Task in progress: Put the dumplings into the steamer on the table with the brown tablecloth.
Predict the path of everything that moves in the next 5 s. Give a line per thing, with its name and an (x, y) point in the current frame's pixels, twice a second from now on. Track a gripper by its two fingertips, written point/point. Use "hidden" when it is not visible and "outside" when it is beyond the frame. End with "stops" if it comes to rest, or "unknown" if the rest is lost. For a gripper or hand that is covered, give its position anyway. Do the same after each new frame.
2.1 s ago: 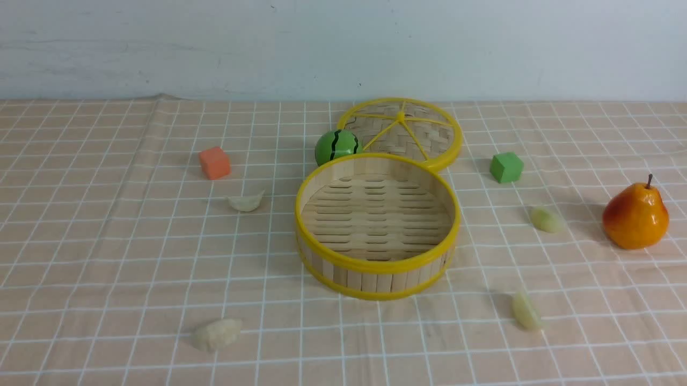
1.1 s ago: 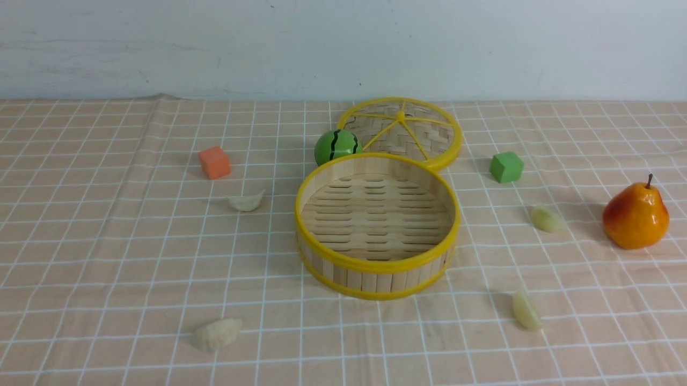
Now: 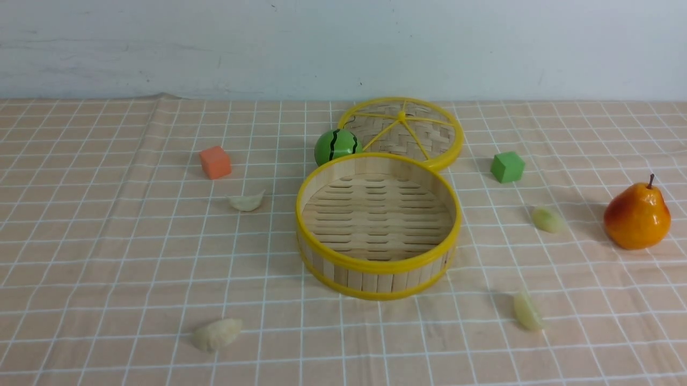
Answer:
white dumpling: (247, 202) (247, 202) (247, 202) (247, 202) (269, 203) (306, 205) (344, 207) (357, 207) stops
white dumpling: (217, 333) (217, 333) (217, 333) (217, 333) (217, 333) (217, 333) (217, 333) (217, 333) (217, 333) (241, 305) (306, 249)
robot's left gripper: outside (56, 66)/(56, 66) (214, 179)/(215, 179) (238, 199)/(272, 205) (250, 197)/(269, 202) (294, 131)/(316, 130) (346, 182)/(374, 190) (217, 193)/(268, 205) (215, 324)/(242, 343) (236, 320)/(248, 326) (308, 204)/(322, 206)
robot's right gripper: outside outside outside (684, 317)/(686, 317) (678, 315)/(681, 316) (677, 313)/(682, 313) (674, 312)/(680, 312) (666, 320)/(672, 320) (661, 319)/(666, 320) stops

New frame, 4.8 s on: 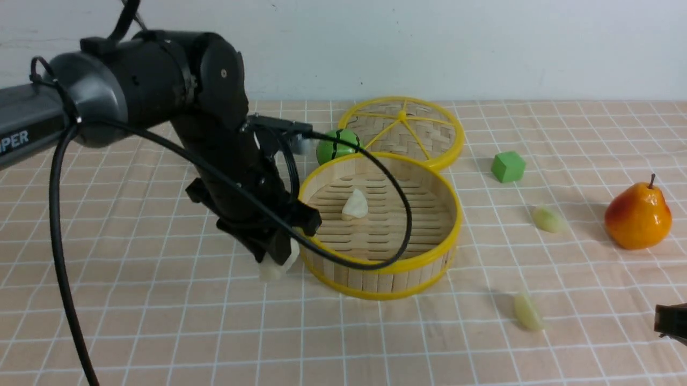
white dumpling: (277, 263) (350, 228) (356, 250) stops
pale green dumpling: (546, 220) (546, 220) (546, 220) (546, 220) (545, 220) (542, 221) (534, 214) (534, 214) (530, 214) (469, 185) hidden
robot's left gripper: (271, 254)/(285, 258) (349, 219)/(362, 220) (339, 204)/(374, 207) (230, 57)/(230, 57) (48, 342)/(48, 342) (18, 361)/(18, 361) (5, 361)/(5, 361) (5, 360)/(5, 360) (20, 352)/(22, 353) stops
robot's right gripper: (659, 319)/(666, 320) (660, 313)/(668, 315) (652, 338)/(660, 338) (560, 339)/(574, 335) (534, 218)/(569, 218) (527, 228)/(555, 221) (530, 197)/(531, 197) (510, 183)/(518, 183) (498, 214)/(535, 217) (505, 194)/(520, 195) (385, 194)/(397, 188)

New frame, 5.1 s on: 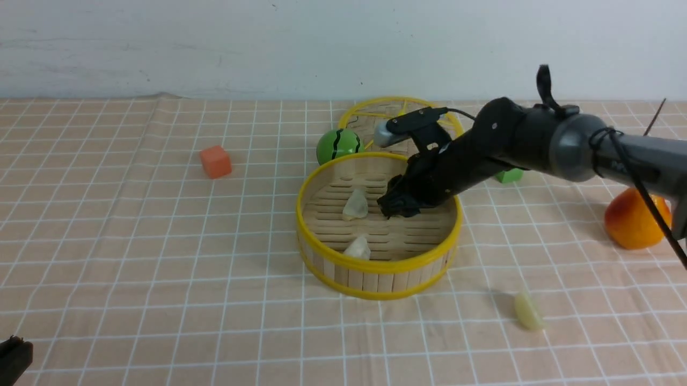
pale green dumpling: (527, 312) (527, 312) hidden hidden hidden (521, 307) (470, 279) (419, 252) (368, 225) (379, 230) (381, 231)
robot's right gripper: (382, 209)/(397, 202) (469, 134)/(503, 120) (522, 290)/(548, 286) (517, 327)/(524, 325) (523, 294)/(523, 294) (501, 306)/(518, 296) (489, 288)/(503, 282) (364, 188)/(376, 180) (393, 229)/(410, 208) (606, 47)/(611, 44) (653, 172)/(654, 171)

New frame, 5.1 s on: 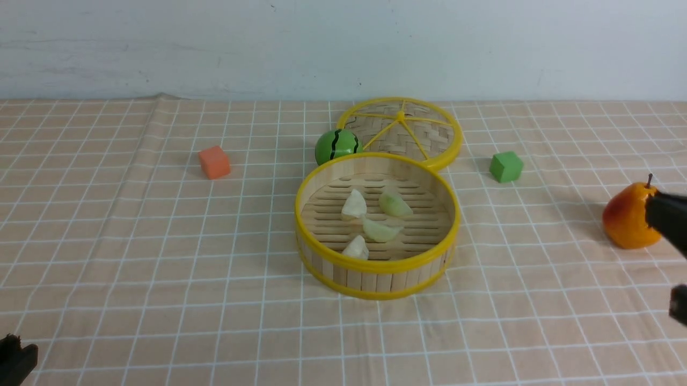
robot's left gripper: (15, 347)/(28, 354) (14, 346)/(29, 355) (13, 347)/(30, 356) (12, 346)/(31, 356) (11, 346)/(32, 357) (10, 345)/(33, 357) (10, 345)/(34, 358) outside outside stops
robot's right gripper: (649, 200)/(650, 200) (647, 314)/(649, 314) (678, 370)/(681, 369) outside outside outside stops

